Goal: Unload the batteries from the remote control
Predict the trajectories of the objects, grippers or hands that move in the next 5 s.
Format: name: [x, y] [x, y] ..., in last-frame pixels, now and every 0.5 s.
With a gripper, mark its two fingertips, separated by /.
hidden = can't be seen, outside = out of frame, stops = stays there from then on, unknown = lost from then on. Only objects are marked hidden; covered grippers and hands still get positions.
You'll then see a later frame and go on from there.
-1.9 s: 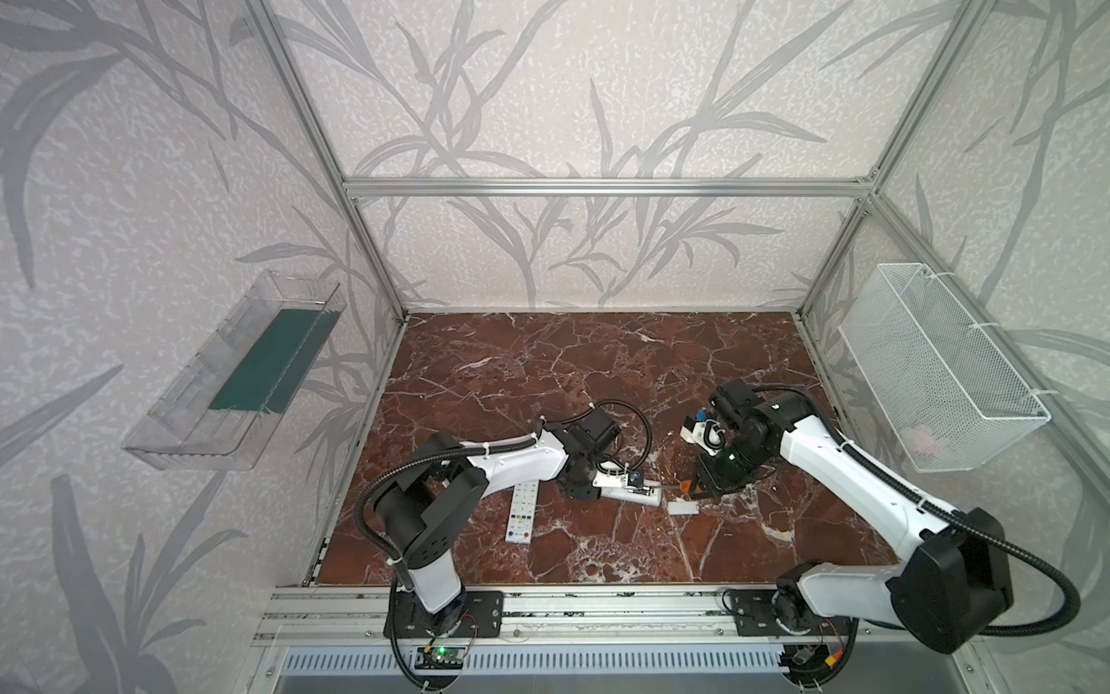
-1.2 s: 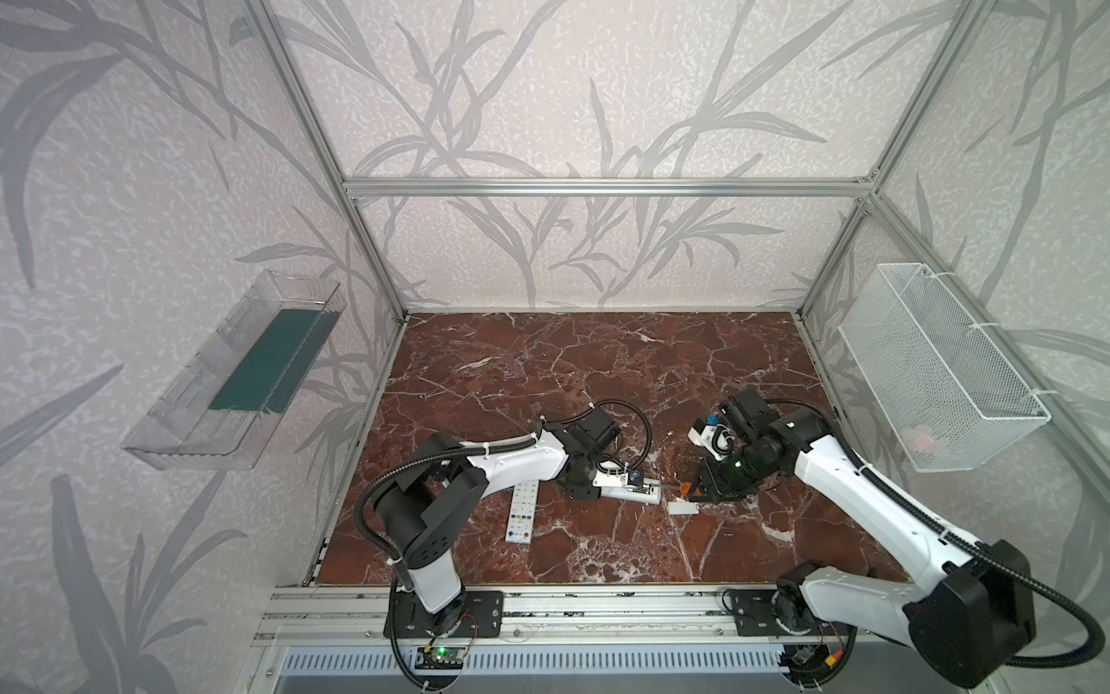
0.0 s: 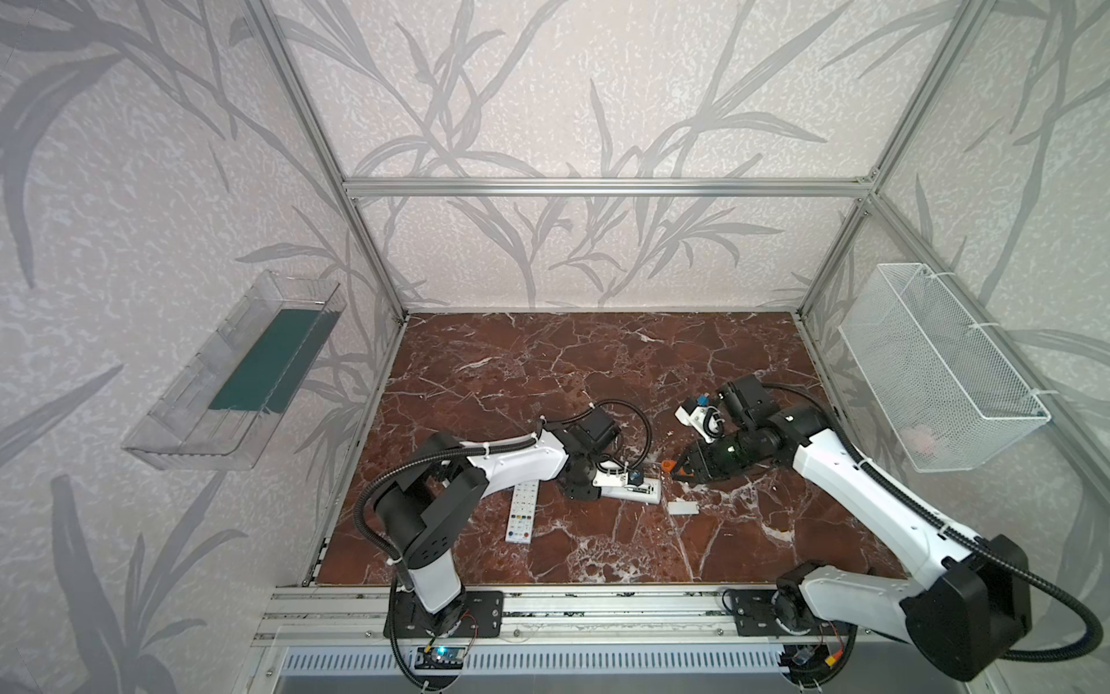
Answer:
orange-handled screwdriver: [669, 467] [669, 462] [678, 482] [683, 491] [677, 491] [668, 506] [658, 507] stops
robot's left gripper: [595, 474]/[593, 493] [595, 474]/[593, 493] [595, 474]/[593, 493] [595, 474]/[593, 493] [596, 458]/[594, 492] [596, 432]/[597, 473] [592, 429]/[597, 471] [567, 427]/[594, 452] [577, 476]/[604, 477] stops
robot's right gripper: [672, 477]/[679, 476] [674, 471]/[682, 471] [685, 498]/[693, 497] [690, 501]/[699, 500] [684, 502]/[692, 500] [676, 516]/[684, 515] [663, 518]/[671, 517] stops

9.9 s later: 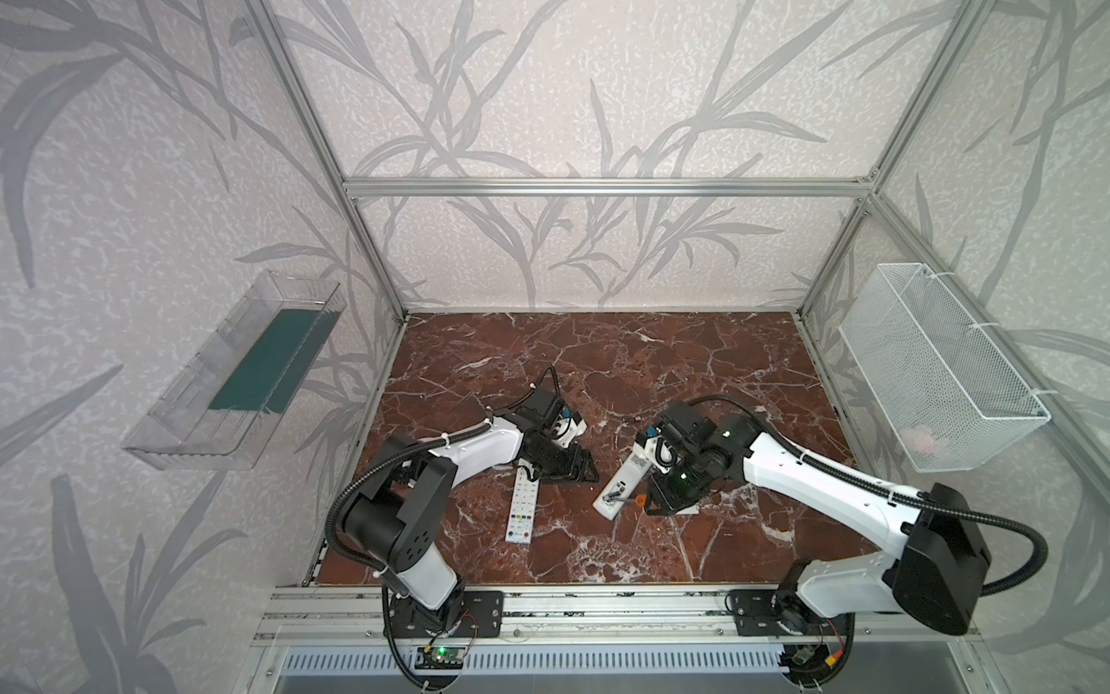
orange-handled screwdriver: [642, 501] [643, 500] [645, 498] [645, 489] [641, 480] [638, 478] [640, 476] [649, 472] [654, 469] stops
robot's left gripper: [575, 480]/[597, 479] [575, 480]/[597, 480] [575, 481]/[597, 481] [575, 481]/[597, 481] [575, 481]/[597, 481] [550, 386]/[572, 382] [534, 345]/[552, 336] [531, 341]/[548, 332] [527, 342]/[546, 333] [512, 330]/[536, 322] [534, 410]/[556, 400]
robot's right gripper: [648, 512]/[656, 508] [649, 512]/[658, 508] [652, 512]/[661, 508] [651, 503]/[660, 499] [645, 490]/[653, 486] [642, 485]/[650, 481] [645, 490]/[652, 486] [654, 482]/[661, 479] [660, 483]/[667, 480] [659, 475]/[666, 473] [660, 472]/[668, 470]

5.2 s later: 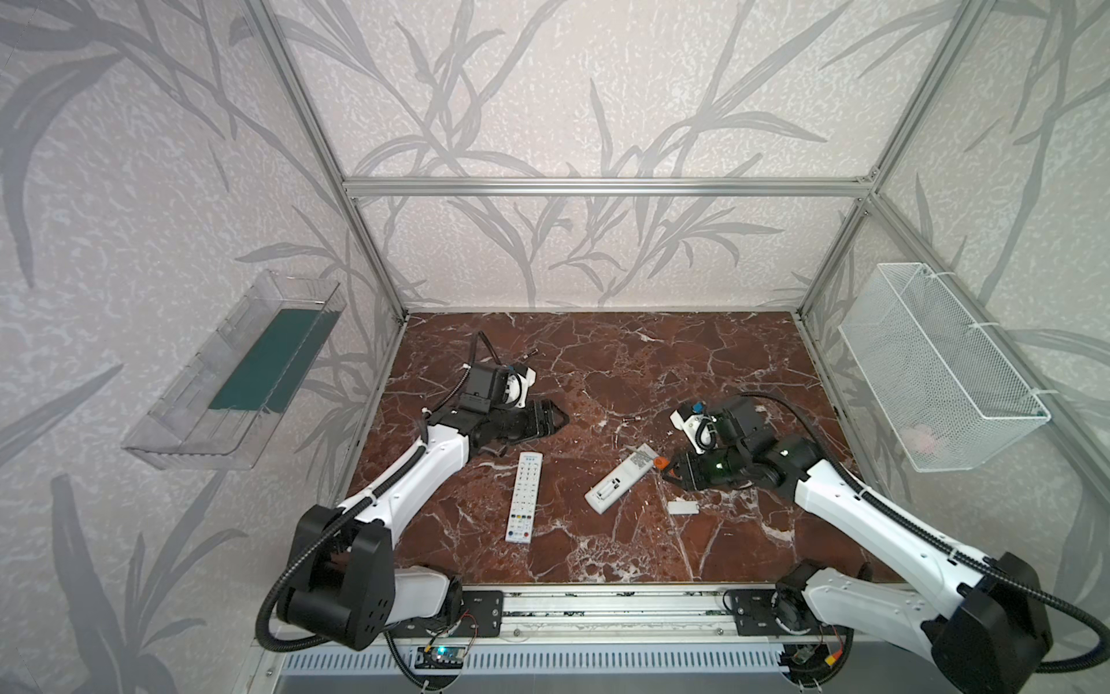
orange-handled screwdriver: [659, 462] [657, 450] [647, 408] [609, 406] [595, 413] [595, 423] [604, 428] [642, 429] [710, 432] [708, 448] [708, 448]
robot's left gripper: [543, 426]/[567, 420] [545, 438]/[564, 426] [526, 404]/[534, 384] [564, 412]/[573, 395] [580, 388]/[584, 380] [590, 389]/[590, 389] [601, 390]/[602, 390] [578, 410]/[603, 393] [523, 456]/[549, 432] [499, 475]/[539, 463] [505, 482]/[544, 479]
robot's right gripper: [663, 475]/[670, 474] [659, 464]/[666, 463] [646, 423]/[653, 421] [606, 420]/[612, 417] [594, 426]/[601, 424] [599, 436]/[612, 430] [594, 461]/[601, 458] [637, 455]/[645, 454] [702, 459]/[713, 460] [698, 462]/[713, 462] [693, 448]/[715, 448]

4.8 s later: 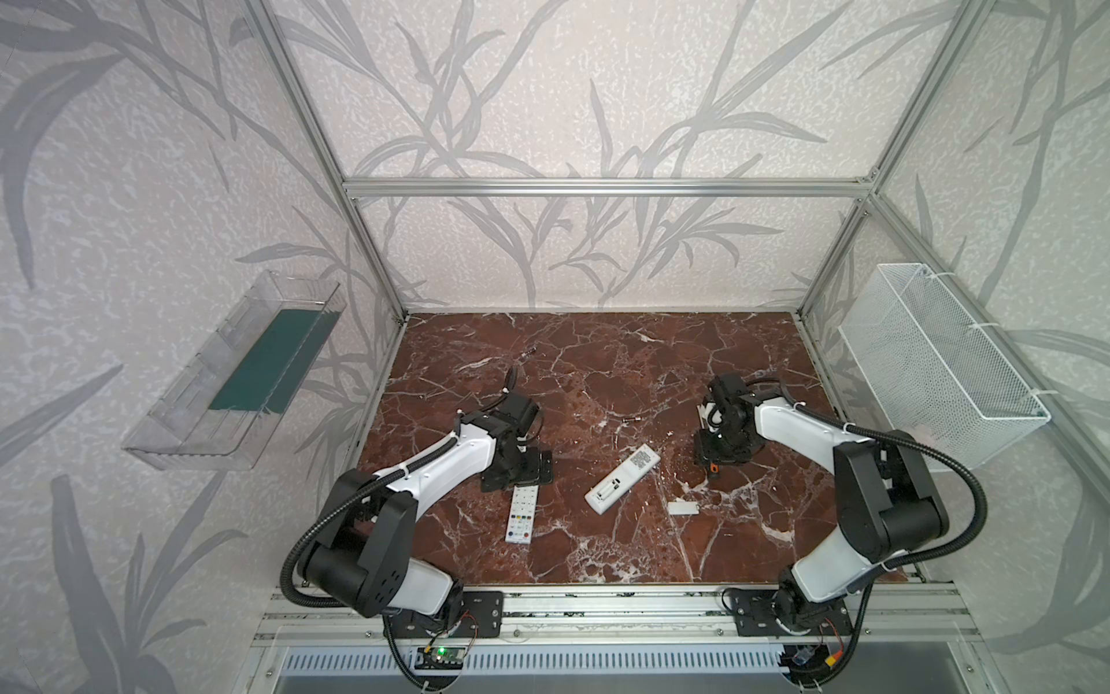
white remote with rows of buttons: [524, 496] [524, 496] [525, 496] [566, 464] [607, 432] [612, 427] [617, 427] [628, 424] [657, 446] [668, 440] [669, 438]
robot's left gripper: [505, 482]/[546, 477] [510, 486]/[544, 486] [517, 491]/[537, 490] [548, 481]/[567, 478] [607, 431]/[613, 425] [617, 427]/[619, 422] [621, 429]/[623, 424] [619, 432]/[624, 421] [596, 437]/[622, 458] [619, 459]/[647, 480] [640, 460]/[648, 466]
robot's right gripper: [695, 460]/[716, 461] [692, 438]/[714, 438] [684, 439]/[706, 440] [658, 441]/[673, 437] [630, 438]/[638, 436] [614, 401]/[619, 407] [604, 395]/[607, 400] [609, 392]/[613, 399] [665, 412]/[674, 426] [688, 404]/[693, 420] [687, 406]/[690, 423]

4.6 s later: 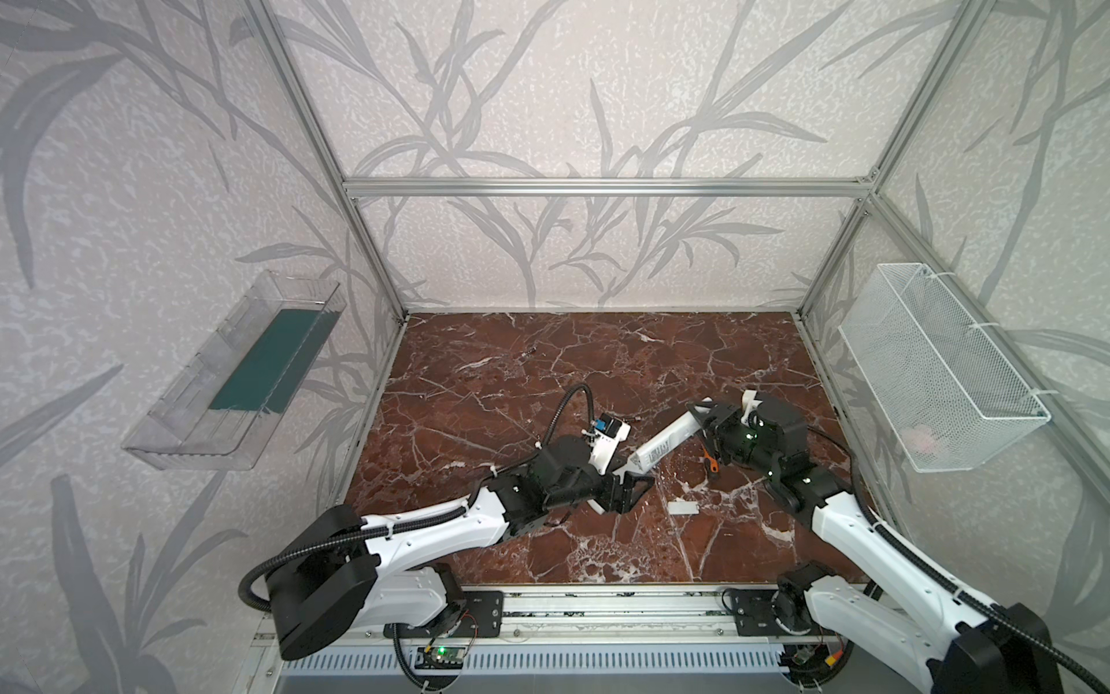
white remote with rows of buttons: [669, 437] [669, 438] [669, 439] [668, 441] [663, 442] [646, 441] [608, 438] [609, 462] [617, 486] stops
robot's left gripper: [626, 463]/[652, 483] [641, 459]/[649, 464] [642, 458]/[648, 462] [625, 447]/[646, 457] [649, 456]/[654, 459] [612, 439]/[617, 441] [587, 432]/[591, 432] [594, 466]/[598, 465] [595, 482]/[599, 481] stops
robot's right gripper: [688, 405]/[692, 421] [687, 405]/[690, 422] [688, 408]/[691, 425] [687, 412]/[690, 428] [687, 412]/[689, 429] [682, 417]/[692, 448] [665, 444]/[688, 450] [638, 479]/[671, 467] [637, 490]/[673, 483] [627, 494]/[661, 491] [632, 486]/[660, 488]

